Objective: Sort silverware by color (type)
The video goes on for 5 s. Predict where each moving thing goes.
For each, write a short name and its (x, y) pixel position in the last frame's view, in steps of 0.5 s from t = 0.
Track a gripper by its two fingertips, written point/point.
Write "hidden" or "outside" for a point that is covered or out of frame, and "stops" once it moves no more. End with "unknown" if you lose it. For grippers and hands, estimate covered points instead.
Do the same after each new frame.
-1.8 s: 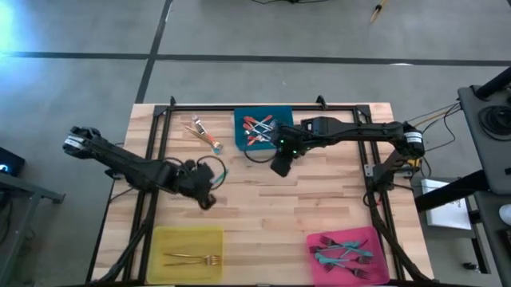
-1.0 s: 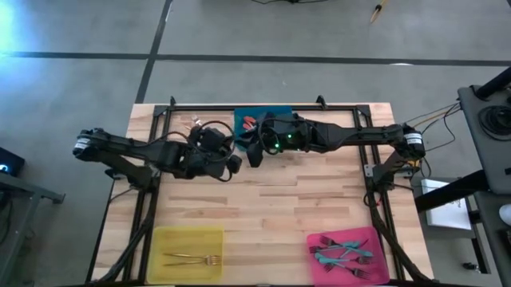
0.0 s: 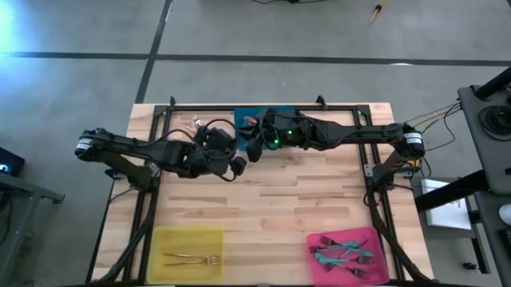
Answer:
teal-handled fork: hidden hidden hidden (268, 181) (268, 181) (267, 181) (261, 181) (259, 181) (260, 181) (260, 180) (277, 187)
robot's left gripper: (239, 139)/(239, 139) (239, 137)/(239, 137) (236, 136)/(236, 136) (236, 147)/(236, 148) (221, 154)/(223, 159) (199, 164)/(203, 169) stops
robot's right gripper: (238, 130)/(240, 128) (239, 129)/(239, 128) (243, 128)/(243, 127) (273, 138)/(276, 132) (275, 168)/(275, 160) (277, 179)/(274, 174) (265, 178)/(263, 173) (260, 180)/(258, 175) (262, 181)/(259, 177) (260, 179)/(260, 179) (274, 178)/(274, 178)

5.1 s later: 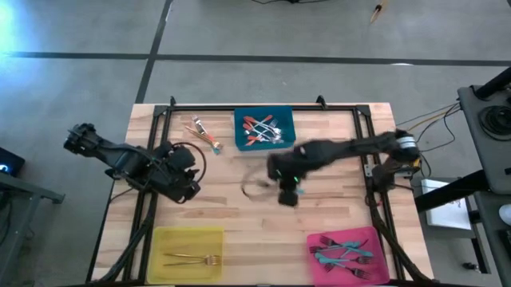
teal-handled fork: (280, 188) (320, 226) (353, 256) (356, 259) stops
robot's left gripper: (195, 164)/(198, 169) (193, 168)/(195, 174) (192, 168)/(194, 174) (192, 164)/(195, 170) (202, 157)/(203, 161) (210, 136)/(211, 141) (210, 141)/(209, 144) (208, 137)/(207, 141) (208, 137)/(208, 141) (208, 138)/(208, 141) (209, 136)/(209, 137)
robot's right gripper: (280, 187)/(280, 187) (329, 258)/(329, 258) (347, 257)/(348, 254) (336, 260)/(337, 254) (326, 229)/(327, 224) (319, 197)/(321, 193) (314, 175)/(316, 171) (314, 171)/(315, 167) stops

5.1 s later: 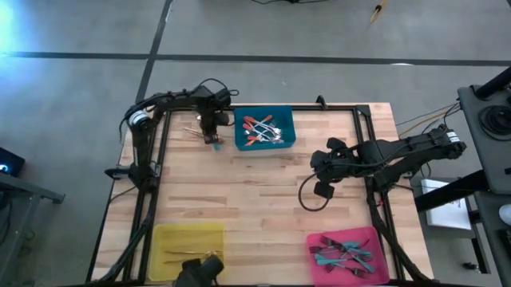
gold fork: (203, 134) (203, 136) (203, 136) (203, 136) (203, 136) (203, 135) (203, 134) (196, 171) (188, 207) (184, 236) (188, 247)
robot's left gripper: (209, 136)/(209, 136) (212, 134)/(212, 135) (211, 134)/(212, 136) (211, 132)/(213, 136) (210, 131)/(212, 135) (211, 133)/(211, 134) (213, 128)/(213, 128) (219, 159)/(219, 159) (194, 204)/(194, 204) (189, 237)/(189, 238) (196, 229)/(197, 234)

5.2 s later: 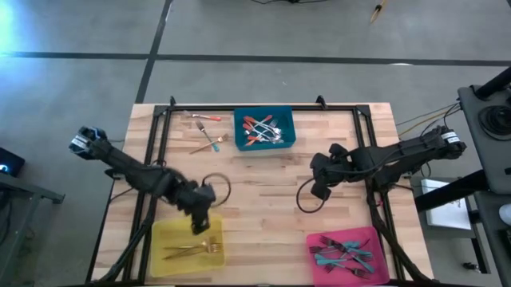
gold fork: (209, 145) (209, 145) (209, 145) (209, 145) (209, 145) (209, 146) (213, 151) (208, 188) (188, 238) (196, 250) (197, 254)
robot's left gripper: (206, 212)/(208, 218) (213, 153)/(217, 157) (208, 150)/(211, 154) (208, 142)/(211, 146) (206, 142)/(209, 146) (208, 148)/(208, 148) (210, 146)/(210, 147) (215, 185)/(215, 185) (191, 236)/(191, 236) (189, 242)/(190, 245) (204, 194)/(206, 200)
robot's right gripper: (316, 173)/(317, 170) (315, 172)/(316, 168) (315, 170)/(316, 166) (315, 165)/(316, 161) (314, 165)/(316, 161) (314, 165)/(316, 161) (314, 165)/(316, 161) (315, 165)/(316, 162) (316, 166)/(316, 162) (315, 166)/(315, 162) (309, 166)/(310, 162)

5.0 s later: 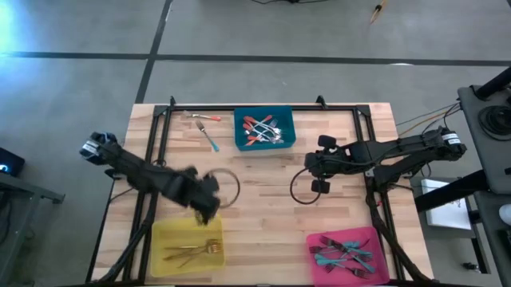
teal-handled fork: (208, 136) (208, 136) (208, 136) (208, 136) (208, 135) (208, 135) (208, 135) (210, 135) (209, 136) (227, 125) (247, 115)
robot's left gripper: (204, 194)/(206, 200) (206, 134)/(211, 136) (201, 132)/(206, 132) (209, 136)/(213, 136) (208, 136)/(212, 136) (207, 136)/(212, 136) (207, 137)/(211, 137) (208, 140)/(210, 140) (207, 143)/(207, 143) (221, 134)/(221, 134) (243, 123)/(243, 123)
robot's right gripper: (309, 166)/(310, 162) (305, 165)/(306, 162) (305, 163)/(306, 159) (305, 157)/(307, 153) (306, 157)/(307, 153) (306, 156)/(307, 153) (306, 156)/(307, 153) (306, 156)/(307, 153) (306, 156)/(307, 153) (301, 154)/(303, 151) (279, 134)/(283, 130)

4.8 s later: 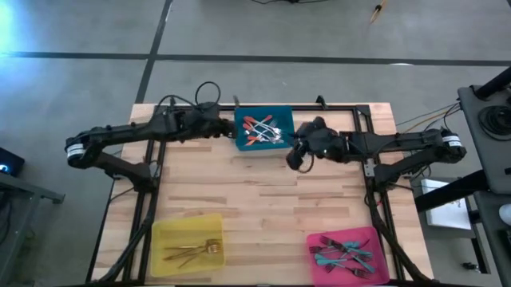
teal-handled fork: (240, 116) (259, 114) (272, 114) (278, 113) (286, 115) (286, 120) hidden hidden hidden hidden (339, 261)
robot's left gripper: (235, 125)/(235, 125) (255, 122)/(255, 122) (272, 126)/(272, 126) (272, 124)/(272, 124) (280, 127)/(280, 127) (280, 126)/(280, 126) (267, 128)/(267, 128) (251, 127)/(251, 127) (240, 126)/(240, 126) (242, 128)/(242, 128) (221, 131)/(221, 131)
robot's right gripper: (286, 138)/(289, 135) (277, 124)/(282, 119) (277, 119)/(282, 117) (275, 121)/(279, 119) (275, 117)/(279, 115) (277, 116)/(277, 116) (294, 138)/(294, 138) (321, 193)/(321, 193) (347, 257)/(347, 257) (352, 268)/(353, 267) (356, 261)/(357, 255)

